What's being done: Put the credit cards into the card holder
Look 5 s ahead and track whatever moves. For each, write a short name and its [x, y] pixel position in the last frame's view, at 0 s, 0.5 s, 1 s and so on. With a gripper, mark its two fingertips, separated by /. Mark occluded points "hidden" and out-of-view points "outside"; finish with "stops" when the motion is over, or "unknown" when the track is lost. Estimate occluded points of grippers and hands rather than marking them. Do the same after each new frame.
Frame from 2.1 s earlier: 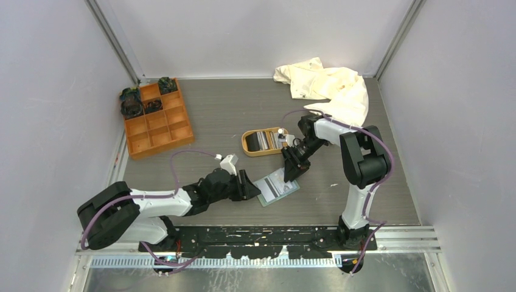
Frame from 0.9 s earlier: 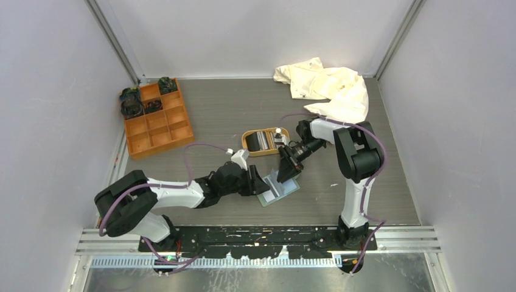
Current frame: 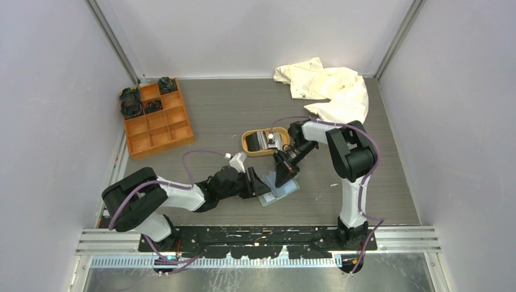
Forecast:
robot's left gripper: [263, 190]/[270, 189] [257, 188]/[265, 187] [242, 176]/[253, 176] [233, 176]/[245, 176] [231, 181]/[243, 181] stops
robot's right gripper: [276, 186]/[278, 186] [281, 179]/[283, 178] [285, 154]/[298, 138] [266, 140]/[279, 137] [266, 139]/[276, 140] [265, 140]/[275, 141] [262, 139]/[268, 141] [259, 138]/[264, 141] [258, 140]/[265, 144] stops

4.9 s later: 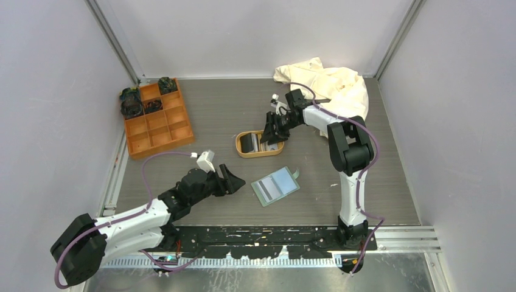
robot's right gripper: [260, 142]/[267, 144] [261, 142]/[267, 144] [260, 142]/[265, 144] [258, 142]/[264, 144] [257, 141]/[261, 142] [261, 143]/[266, 145] [258, 143]/[263, 144] [255, 140]/[260, 142] [250, 144]/[256, 147] [254, 141]/[259, 143] [260, 140]/[262, 141]

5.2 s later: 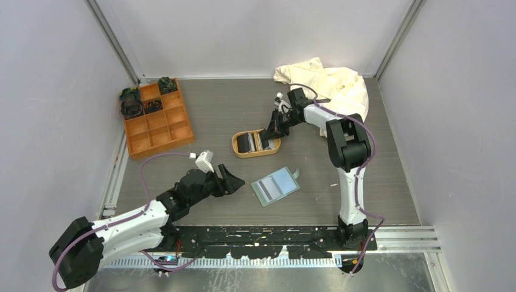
black credit card: [265, 138] [268, 136] [269, 138] [270, 140] [265, 148] [266, 157] [267, 167] [270, 172] [276, 173] [281, 174] [282, 175]
robot's left gripper: [232, 183]/[243, 181] [232, 183]/[243, 181] [238, 180]/[247, 179] [250, 172]/[256, 175] [262, 158]/[267, 160] [266, 159]/[267, 160] [268, 175]/[268, 175] [262, 174]/[266, 178] [241, 181]/[249, 182] [242, 190]/[250, 188] [249, 193]/[259, 190]
robot's right gripper: [263, 139]/[264, 139] [269, 135]/[269, 136] [271, 131]/[271, 131] [272, 139]/[272, 139] [267, 149]/[267, 149] [268, 157]/[268, 154] [270, 163]/[269, 159] [270, 162]/[270, 162] [278, 164]/[278, 164] [281, 165]/[281, 165] [282, 167]/[282, 167]

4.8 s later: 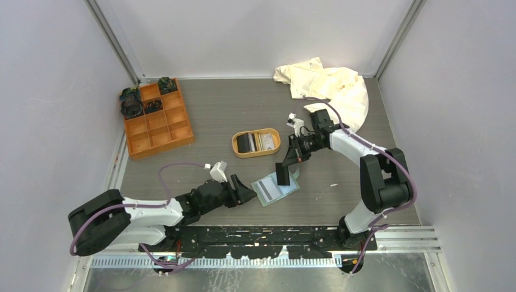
black credit card: [283, 173] [281, 178] [279, 178] [279, 178] [276, 183] [279, 186] [279, 182] [277, 183] [277, 186] [277, 189] [275, 190]
robot's left gripper: [247, 195]/[256, 192] [253, 192]/[263, 188] [248, 187]/[258, 184] [252, 190]/[263, 188] [251, 185]/[261, 182] [247, 187]/[256, 186] [245, 191]/[255, 189] [246, 194]/[255, 193] [247, 196]/[255, 194] [250, 195]/[254, 195] [251, 195]/[255, 194]
robot's right gripper: [283, 165]/[283, 165] [281, 169]/[281, 169] [282, 168]/[282, 168] [281, 169]/[281, 169] [278, 174]/[278, 174] [283, 177]/[283, 177] [284, 173]/[285, 173] [283, 174]/[283, 174] [283, 177]/[283, 177] [281, 180]/[282, 180] [281, 184]/[281, 184]

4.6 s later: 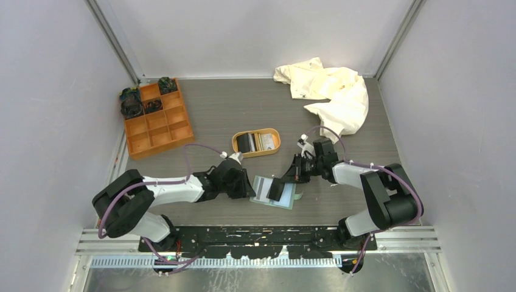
robot's left gripper: [251, 195]/[255, 194] [251, 195]/[255, 194] [252, 195]/[256, 194] [254, 194]/[257, 194] [255, 193]/[259, 193] [257, 185]/[262, 185] [285, 189]/[290, 190] [284, 193]/[288, 194] [280, 190]/[288, 193] [277, 185]/[286, 189] [270, 179]/[278, 183]
robot's right gripper: [281, 181]/[281, 181] [281, 184]/[281, 184] [281, 185]/[281, 185] [279, 183]/[279, 183] [274, 179]/[276, 179] [275, 181]/[278, 182] [275, 181]/[278, 182] [276, 181]/[278, 182] [276, 181]/[279, 182] [274, 177]/[281, 178] [281, 169]/[287, 169]

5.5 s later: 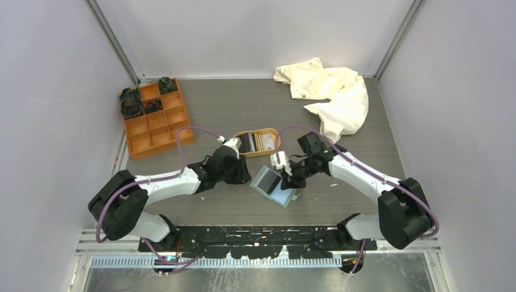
robot's left gripper: [243, 177]/[250, 177] [251, 179]/[257, 179] [255, 180]/[259, 180] [256, 188]/[260, 188] [251, 190]/[255, 190] [256, 187]/[261, 187] [248, 191]/[253, 191] [232, 175]/[246, 176] [212, 146]/[232, 152] [212, 137]/[227, 135] [208, 135]/[221, 133]
robot's right gripper: [281, 188]/[281, 187] [279, 188]/[279, 188] [276, 182]/[276, 182] [275, 178]/[275, 177] [279, 179]/[280, 178] [274, 182]/[275, 180] [284, 164]/[285, 161] [292, 139]/[303, 128] [280, 119]/[295, 109] [259, 128]/[268, 130] [255, 133]/[265, 135]

